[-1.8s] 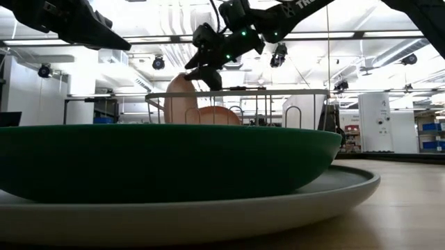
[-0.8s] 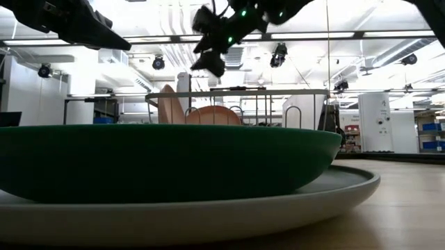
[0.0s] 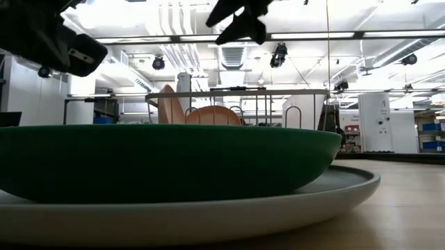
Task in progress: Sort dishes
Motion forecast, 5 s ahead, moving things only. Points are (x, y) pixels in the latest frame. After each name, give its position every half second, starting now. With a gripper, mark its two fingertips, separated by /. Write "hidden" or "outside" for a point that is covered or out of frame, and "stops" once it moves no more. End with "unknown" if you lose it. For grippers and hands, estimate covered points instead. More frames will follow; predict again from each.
white floral plate: hidden hidden hidden hidden (195, 132) (182, 128) (183, 129) (191, 132) (193, 128) (194, 120) (201, 102)
green shallow bowl: (157, 164) (157, 164) (157, 164) (157, 164) (154, 163) (136, 163) (137, 164) (142, 165) (147, 165) stops
large gray plate: (165, 206) (165, 206) (165, 206) (165, 206) (163, 206) (153, 206) (152, 206) (155, 206) stops
robot's left gripper: (63, 68)/(63, 68) (58, 89)/(58, 89) (57, 124)/(57, 124) (66, 156)/(66, 156) (78, 165)/(78, 165) (76, 162)/(76, 162) (83, 124)/(83, 124) (76, 136)/(76, 136) (76, 155)/(76, 155) (86, 136)/(86, 136) (83, 13)/(83, 13)
robot's right gripper: (208, 27)/(216, 43) (244, 42)/(261, 66) (255, 71)/(280, 99) (256, 94)/(286, 126) (232, 127)/(266, 160) (218, 155)/(233, 168) (225, 134)/(226, 135) (239, 140)/(243, 143) (234, 139)/(245, 149) (231, 121)/(232, 121) (229, 66)/(229, 67)

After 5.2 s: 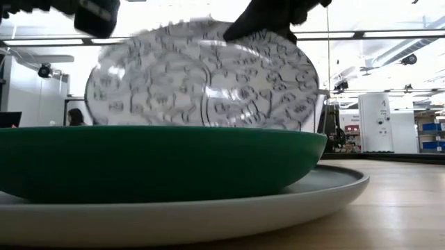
white floral plate: (202, 83) (201, 46) (200, 8) (208, 29) (217, 50) (213, 73) (207, 81) (204, 93) (212, 96) (212, 103) (211, 111)
robot's right gripper: (226, 39)/(226, 39) (218, 10)/(218, 10) outside outside (230, 12)/(230, 12) (219, 39)/(219, 39) (213, 43)/(213, 43) (208, 59)/(208, 59) (213, 60)/(213, 60) (209, 79)/(209, 79) (208, 83)/(208, 83)

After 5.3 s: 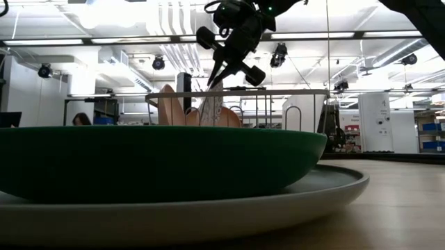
white floral plate: (211, 115) (207, 116) (200, 117) (193, 118) stops
robot's left gripper: outside outside outside outside outside (89, 14)/(89, 14) (77, 45)/(77, 45) (42, 72)/(42, 72) (15, 127)/(15, 127) (16, 156)/(16, 156) (29, 160)/(29, 160)
robot's right gripper: (208, 84)/(208, 84) (205, 91)/(203, 89) (198, 86)/(193, 81) (197, 83)/(190, 75) (215, 56)/(213, 51) (238, 49)/(240, 51) (235, 56)/(239, 61) (248, 76)/(262, 93) (243, 102)/(270, 127) (241, 117)/(271, 141) (222, 160)/(256, 183)

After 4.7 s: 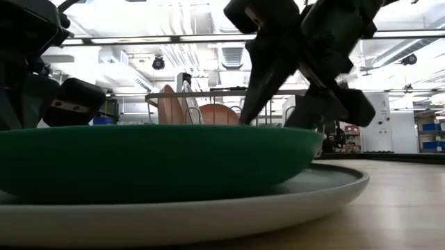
red patterned plate: hidden hidden hidden (131, 125) (145, 103) (157, 51) (207, 3) (237, 29) (241, 61) (235, 81) (231, 84)
green shallow bowl: (146, 164) (149, 163) (128, 164) (106, 164) (113, 165) (118, 163) stops
large gray plate: (157, 205) (157, 205) (140, 202) (121, 200) stops
robot's left gripper: (21, 159)/(21, 159) (31, 159)/(31, 159) (38, 162)/(38, 162) (36, 83)/(36, 83) outside outside outside outside outside outside outside
robot's right gripper: (244, 127)/(274, 150) (210, 159)/(243, 184) (203, 157)/(215, 166) (209, 125)/(209, 125) (212, 76)/(212, 76) (216, 11)/(216, 11) outside (263, 2)/(263, 2) (246, 33)/(246, 33) (240, 63)/(240, 63) (233, 60)/(233, 60)

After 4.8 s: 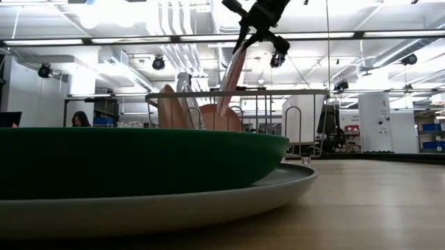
red patterned plate: (232, 80) (229, 93) (227, 102) (227, 108) (226, 113) (226, 117) (227, 118) (227, 118) (227, 119) (220, 117) (214, 119)
robot's right gripper: (234, 55)/(234, 55) (231, 66)/(231, 66) (228, 74)/(228, 74) (226, 85)/(226, 85) (225, 89)/(225, 89) (225, 90)/(225, 90) (226, 91)/(226, 91) (226, 91)/(226, 91) (225, 92)/(225, 92) (220, 88)/(214, 84) (216, 85)/(209, 79)

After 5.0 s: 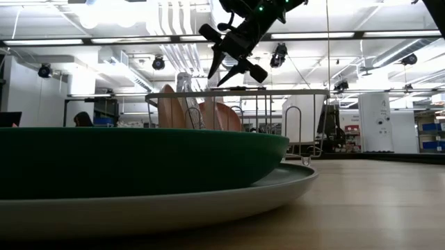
green shallow bowl: (118, 163) (118, 163) (118, 163) (118, 163) (118, 163) (118, 163) (118, 163) (115, 164) (120, 168) (135, 74) (188, 0)
robot's left gripper: outside outside (92, 3)/(92, 3) (68, 63)/(68, 63) (28, 91)/(28, 91) outside outside (3, 135)/(3, 135) (4, 125)/(4, 125) (6, 21)/(6, 21) outside
robot's right gripper: (216, 85)/(209, 79) (238, 75)/(232, 69) (266, 68)/(268, 65) (270, 53)/(273, 55) (278, 56)/(284, 65) (262, 83)/(277, 104) (235, 128)/(257, 144) (221, 154)/(238, 162) (229, 149)/(230, 149) (222, 98)/(222, 98) outside

